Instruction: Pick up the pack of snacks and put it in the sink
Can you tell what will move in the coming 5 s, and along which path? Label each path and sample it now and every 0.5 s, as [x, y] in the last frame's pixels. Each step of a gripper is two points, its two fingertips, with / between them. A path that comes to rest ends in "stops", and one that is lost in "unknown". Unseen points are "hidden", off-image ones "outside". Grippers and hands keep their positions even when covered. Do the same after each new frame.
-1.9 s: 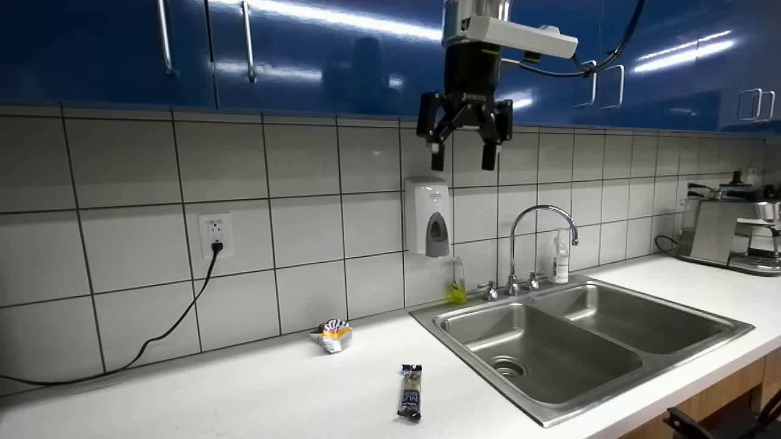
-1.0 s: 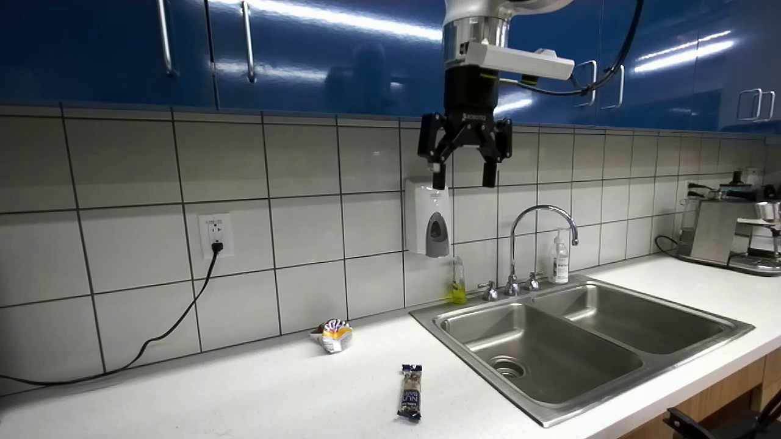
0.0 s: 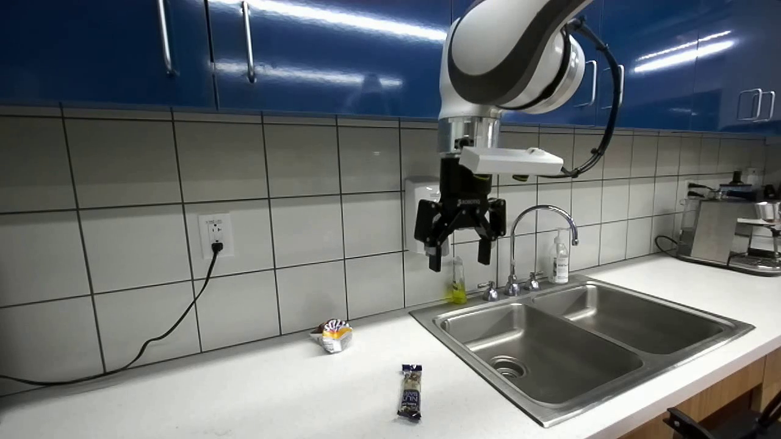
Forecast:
gripper: [480, 262]/[438, 269] [464, 301]/[422, 311] [446, 331]/[405, 343] [433, 346]/[394, 360] [425, 356]/[387, 370] [422, 356]/[385, 369] [423, 355]/[386, 368] [423, 355]/[386, 368] [424, 356]/[387, 369] [438, 365]/[399, 375] [431, 374]/[389, 378]

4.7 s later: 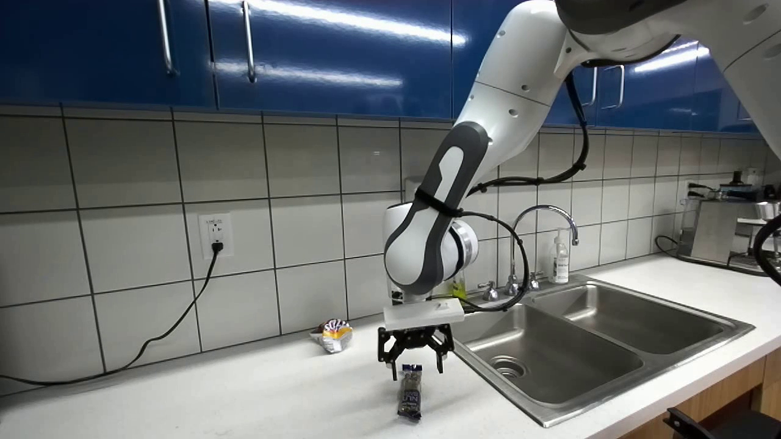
dark blue snack bar pack: [410, 391] [410, 391] [410, 391] [410, 391] [410, 391] [410, 391] [410, 391] [409, 391] [408, 388] [407, 377] [406, 366]
gripper: [438, 369]/[397, 377] [429, 375]/[387, 377] [431, 375]/[389, 376] [437, 382]/[395, 385] [437, 389]/[395, 392] [437, 389]/[396, 393] [429, 394]/[400, 396] [418, 394]/[402, 395] [419, 392]/[404, 393] [419, 376]/[403, 378] [414, 370]/[399, 372]

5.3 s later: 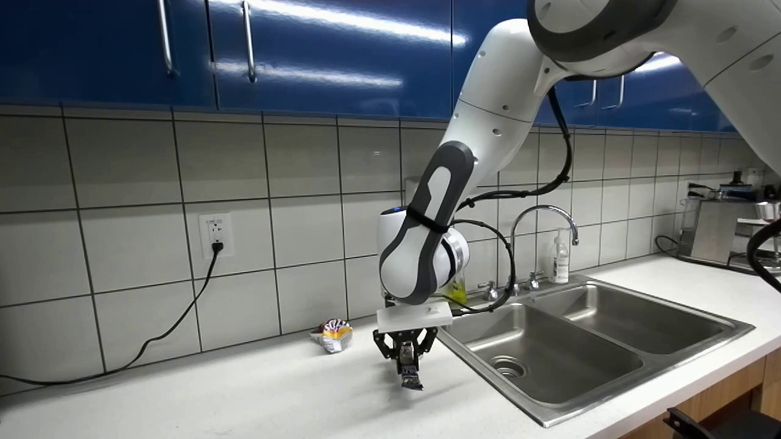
dark blue snack bar pack: [409, 363] [416, 356] [435, 349] [464, 342] [498, 337] [518, 337] [529, 338] [541, 339] [546, 346] [549, 354] [547, 366]
gripper: [415, 367]/[400, 370] [421, 359]/[407, 362] [437, 351]/[423, 354] [469, 344]/[456, 347] [502, 341]/[488, 343] [534, 339]/[520, 341] [549, 342]/[535, 344] [550, 342]/[536, 344] [550, 343]/[536, 345] [559, 354]/[545, 355] [554, 372]/[540, 373]

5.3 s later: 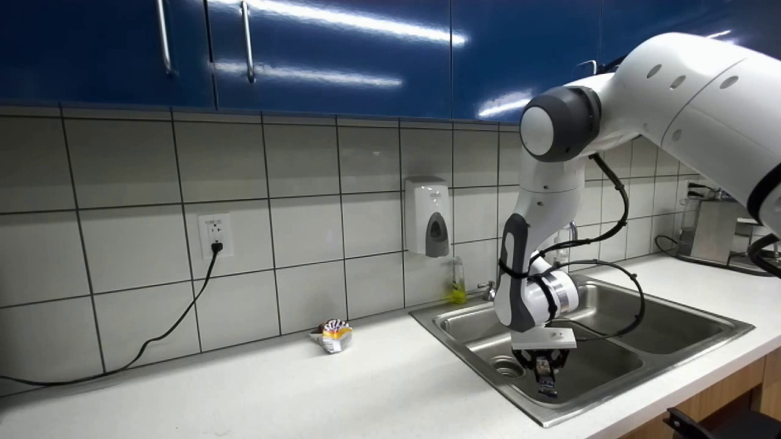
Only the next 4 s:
gripper: [553, 379]/[539, 379] [554, 388]/[541, 389] [560, 386]/[532, 389] [559, 372]/[525, 375] [554, 358]/[522, 363] [549, 349]/[521, 358] [554, 347]/[529, 358] [562, 341]/[537, 353] [572, 340]/[547, 353]

